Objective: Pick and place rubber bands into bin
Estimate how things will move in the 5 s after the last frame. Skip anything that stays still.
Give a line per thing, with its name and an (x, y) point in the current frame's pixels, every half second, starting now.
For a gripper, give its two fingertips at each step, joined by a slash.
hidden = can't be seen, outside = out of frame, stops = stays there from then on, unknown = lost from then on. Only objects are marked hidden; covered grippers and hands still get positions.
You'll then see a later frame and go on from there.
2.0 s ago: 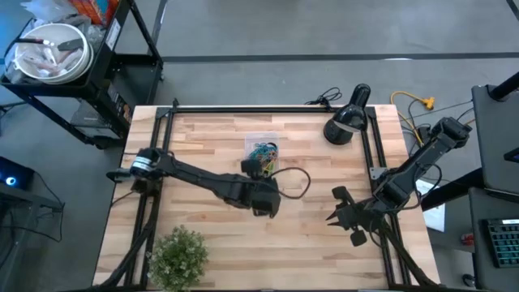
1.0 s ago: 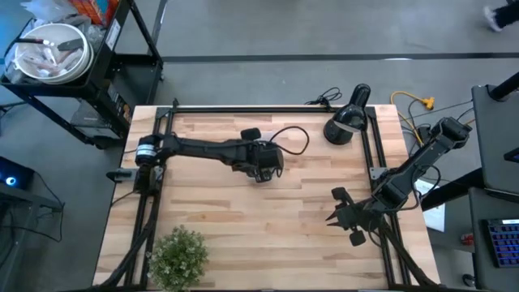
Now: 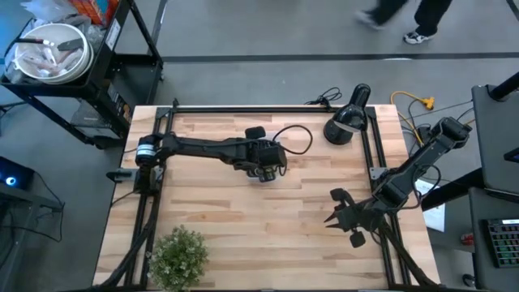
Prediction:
robot's left gripper: (267, 148)/(269, 154) (280, 158)/(280, 165) (264, 156)/(264, 163) (238, 157)/(239, 165) (230, 159)/(231, 166) (226, 160)/(227, 167) (228, 163)/(229, 170) (220, 166)/(221, 173) (217, 166)/(218, 173) (213, 164)/(214, 171) (211, 163)/(212, 170)
robot's right gripper: (326, 226)/(325, 223) (326, 225)/(325, 221) (334, 183)/(334, 179) (343, 170)/(343, 167) (351, 178)/(351, 174) (348, 186)/(347, 182) (342, 186)/(340, 182) (340, 173)/(339, 169) (332, 172)/(332, 168) stops

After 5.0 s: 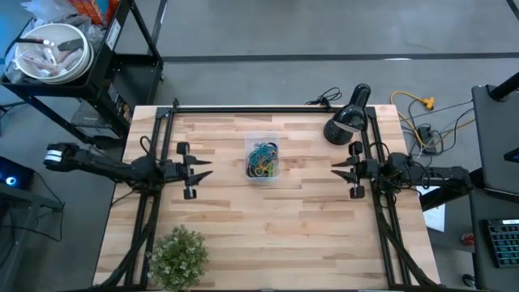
robot's left gripper: (211, 163)/(212, 170) (204, 164)/(205, 171) (202, 168)/(202, 175) (205, 174)/(205, 181) stops

